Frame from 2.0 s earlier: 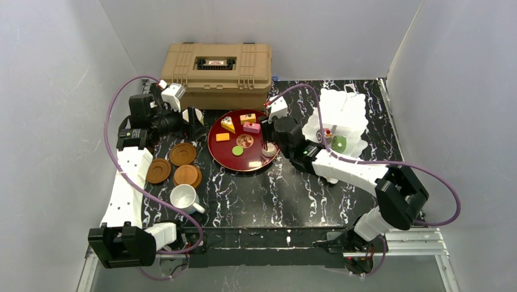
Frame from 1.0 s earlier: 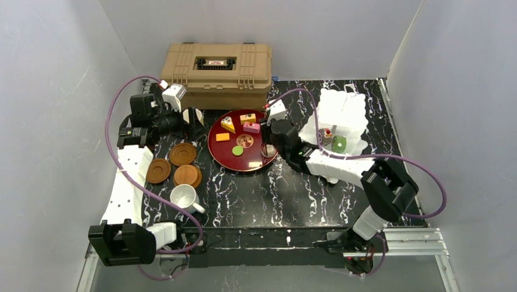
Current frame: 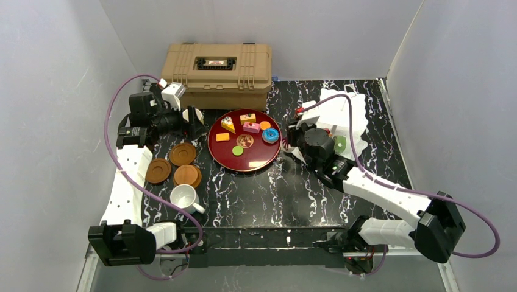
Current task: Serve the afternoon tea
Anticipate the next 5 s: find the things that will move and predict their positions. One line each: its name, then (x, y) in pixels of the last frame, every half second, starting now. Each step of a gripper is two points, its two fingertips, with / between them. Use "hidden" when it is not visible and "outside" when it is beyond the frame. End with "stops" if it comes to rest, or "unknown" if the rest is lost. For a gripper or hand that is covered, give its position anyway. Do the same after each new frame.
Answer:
metal tongs: (292, 136) (308, 141) (328, 149) (353, 152) (365, 146) (367, 141) (364, 132) (373, 127) (377, 129) (381, 132) (386, 138)
cream round cake: (288, 146) (301, 152) (324, 163) (340, 162) (356, 156) hidden hidden (357, 135) (355, 134) (350, 133) (347, 133)
robot's left gripper: (191, 125)/(207, 128) (192, 125)/(207, 128) (200, 121)/(215, 126) (201, 121)/(216, 126) (201, 121)/(216, 126) (201, 121)/(215, 126) (200, 121)/(215, 126) (200, 121)/(215, 126) (200, 121)/(215, 126) (199, 121)/(214, 126) (216, 114)/(230, 122)
robot's right gripper: (287, 123)/(295, 121) (303, 131)/(311, 129) (326, 143)/(334, 142) (347, 138)/(356, 138) (364, 133)/(374, 134) (373, 127)/(382, 130) (374, 117)/(382, 121) (378, 116)/(385, 121) (382, 118)/(388, 123) (376, 116)/(389, 126) (391, 128)/(397, 132)

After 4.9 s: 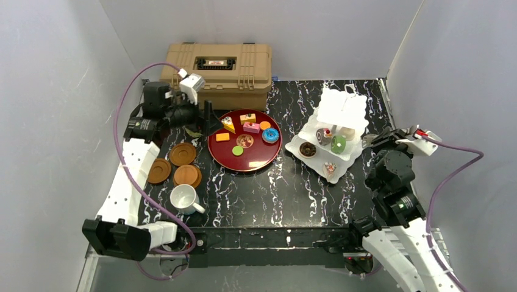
metal tongs: (386, 137) (386, 142) (387, 147) (389, 149) (387, 149) (385, 149) (385, 149) (385, 149) (385, 149) stops
robot's left gripper: (209, 118)/(224, 124) (293, 82)/(305, 98) (340, 98)/(353, 121) (349, 84)/(362, 103) (349, 92)/(356, 103) (352, 77)/(364, 96) (350, 76)/(361, 91) (350, 82)/(361, 95) (352, 85)/(360, 94) (351, 83)/(358, 92) (338, 74)/(344, 83)
robot's right gripper: (389, 127)/(395, 132) (387, 133)/(392, 135) (385, 138)/(390, 141) (385, 140)/(390, 143) (384, 141)/(389, 143) (382, 142)/(387, 144) (381, 143)/(386, 145) (381, 143)/(386, 145) (381, 143)/(386, 145) (379, 141)/(384, 143) (377, 141)/(382, 143)

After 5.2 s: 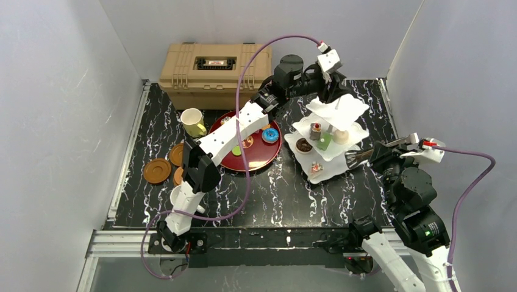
metal tongs: (380, 150) (380, 149) (379, 150) (381, 151) (383, 152) (382, 152) (377, 151) (349, 139) (297, 125) (264, 119) (246, 113)
cream round cake: (341, 136) (345, 148) (345, 148) (344, 148) (343, 147) (336, 138) (328, 130) hidden hidden hidden (329, 130)
white tiered stand: (327, 137) (331, 143) (331, 143) (331, 142) (331, 140) (325, 134) (319, 127) stops
green swirl roll cake: (324, 141) (330, 154) (330, 154) (328, 153) (326, 151) (319, 141) (311, 131) (312, 131) hidden hidden (312, 131)
robot's left gripper: (347, 80)/(352, 89) (356, 84)/(357, 86) (348, 106)/(353, 118) (354, 92)/(361, 103) (353, 102)/(354, 103) (350, 89)/(351, 90) (342, 79)/(348, 89) (320, 70)/(334, 93) (224, 76)/(247, 91) (197, 95)/(220, 101) (195, 102)/(217, 107)
robot's right gripper: (377, 141)/(381, 143) (376, 141)/(381, 143) (376, 141)/(380, 143) (377, 142)/(381, 144) (380, 143)/(384, 145) (379, 143)/(383, 145) (376, 143)/(380, 145) (349, 132)/(353, 133) (287, 120)/(290, 120) (246, 114)/(249, 113) (241, 107)/(248, 103)

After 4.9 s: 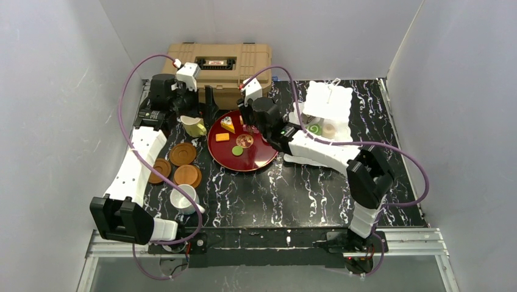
metal tongs: (246, 113) (247, 113) (250, 112) (253, 113) (261, 120) (269, 128) (281, 135) (301, 142) (319, 147) (321, 146) (324, 146)
pink cake slice: (251, 127) (251, 127) (251, 127) (251, 127) (256, 134) (260, 141) (272, 148) (295, 153) (316, 157) (320, 154) hidden
robot's right gripper: (241, 107)/(248, 104) (242, 109)/(251, 104) (241, 105)/(252, 99) (246, 107)/(255, 102) (246, 108)/(249, 106) (248, 115)/(251, 113) (282, 133)/(287, 132) (312, 141)/(317, 140) (322, 139)/(327, 139) (325, 136)/(333, 136) (323, 136)/(336, 137)

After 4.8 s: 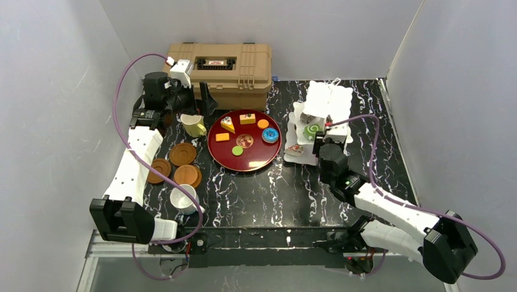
metal tongs: (321, 145) (332, 147) (295, 144) (250, 125) (230, 115) (226, 111) (232, 109) (247, 107) (267, 108) (309, 122) (337, 132)
yellow cake wedge: (228, 124) (228, 124) (228, 124) (228, 124) (228, 125) (229, 126) (233, 125) (243, 125) (260, 127) (299, 140) (329, 149)
robot's right gripper: (321, 135)/(333, 136) (329, 137)/(334, 137) (289, 135)/(292, 134) (243, 117)/(246, 116) (224, 109)/(234, 105) (220, 104)/(231, 100) (224, 99)/(229, 98) (227, 102)/(232, 100) (262, 98)/(268, 96) (314, 111)/(322, 110) (339, 120)/(347, 120)

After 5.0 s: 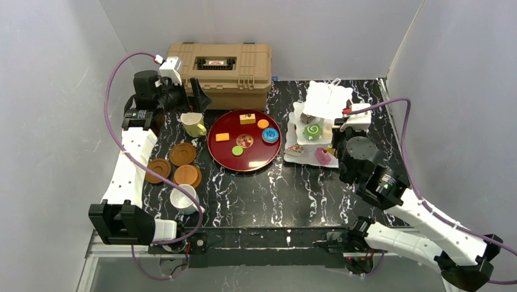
metal tongs: (339, 132) (350, 119) (351, 112) (358, 115) (365, 117) (367, 120) (341, 125) (341, 129) (295, 121) (245, 104) (242, 106)
cream round cake: (329, 130) (329, 130) (329, 130) (329, 130) (329, 130) (328, 131) (320, 136) (319, 136) hidden hidden hidden
yellow cake wedge: (331, 150) hidden (341, 127) (341, 129) (342, 130) (341, 133) (334, 145) (334, 146) (334, 146) hidden (334, 143)
robot's right gripper: (340, 120)/(348, 120) (358, 108)/(365, 110) (358, 101)/(365, 103) (355, 98)/(368, 102) (361, 100)/(374, 104) (363, 110)/(368, 110) (328, 116)/(332, 116) (331, 127)/(334, 126) (279, 122)/(282, 121) (236, 101)/(241, 99) (240, 106)/(246, 104)

